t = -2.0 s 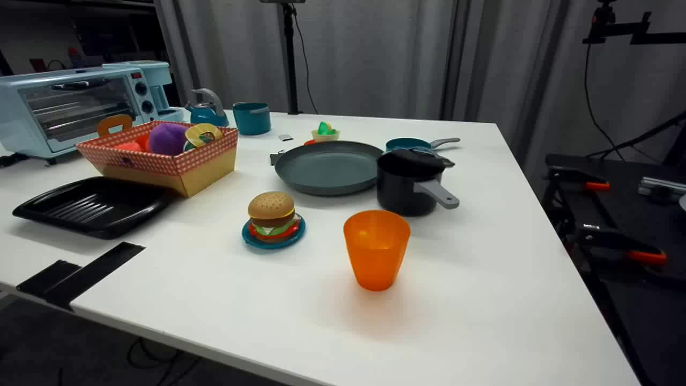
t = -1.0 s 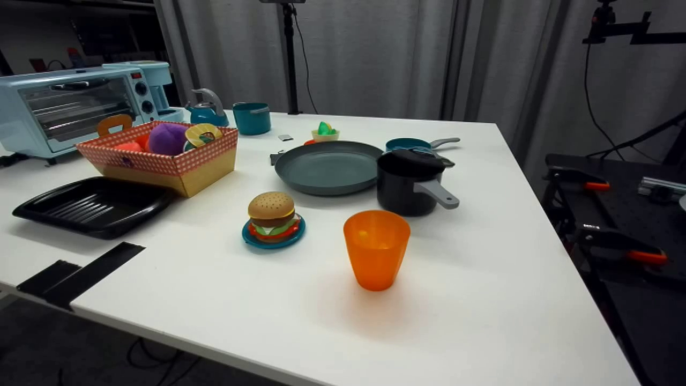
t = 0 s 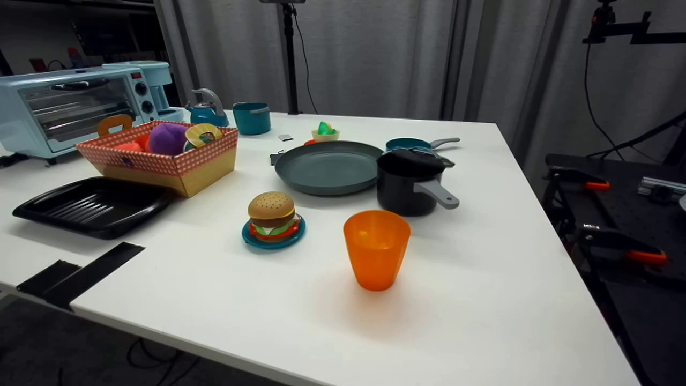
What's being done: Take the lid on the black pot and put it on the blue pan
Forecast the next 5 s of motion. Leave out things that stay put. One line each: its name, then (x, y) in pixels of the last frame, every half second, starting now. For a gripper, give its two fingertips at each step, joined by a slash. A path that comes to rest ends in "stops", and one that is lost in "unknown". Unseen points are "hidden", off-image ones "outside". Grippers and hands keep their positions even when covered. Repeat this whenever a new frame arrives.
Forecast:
gripper: outside outside (469, 32)/(432, 26) (442, 78)/(406, 74) (436, 96)/(402, 92) (438, 101)/(404, 99) (440, 118)/(413, 123) (423, 127)/(398, 130) (426, 129)/(401, 132) (435, 141)/(410, 146) (433, 152)/(418, 156)

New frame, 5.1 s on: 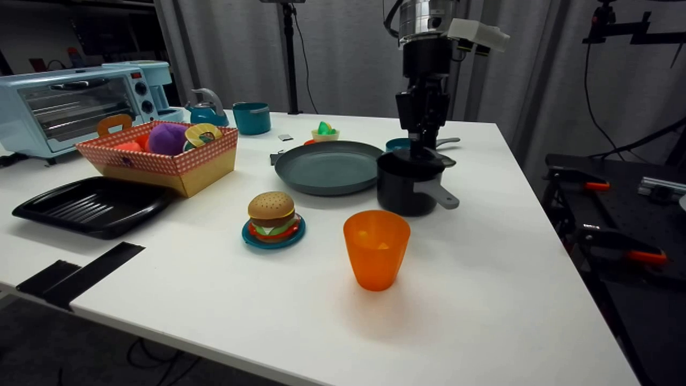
dark transparent lid: (424, 157) (420, 156) (418, 140) (408, 123) (404, 125) (406, 133) (411, 135) (410, 136) stops
gripper: (430, 153)/(418, 156) (426, 153)/(422, 154) (424, 136)/(419, 136) (413, 116)/(408, 117) (403, 119)/(398, 120) (411, 130)/(406, 131) (416, 132)/(410, 133) (415, 134)/(409, 135) stops

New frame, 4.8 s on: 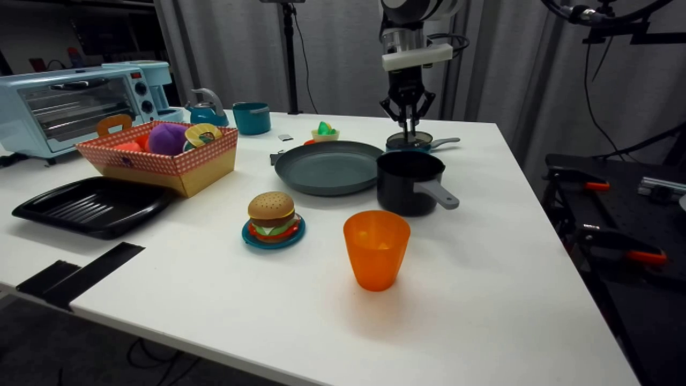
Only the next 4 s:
gripper: (414, 137)/(408, 138) (417, 138)/(407, 139) (426, 133)/(397, 138) (426, 127)/(391, 133) (416, 109)/(381, 117) (418, 90)/(384, 100) (429, 75)/(402, 86) (450, 63)/(427, 74) (467, 58)/(444, 69)

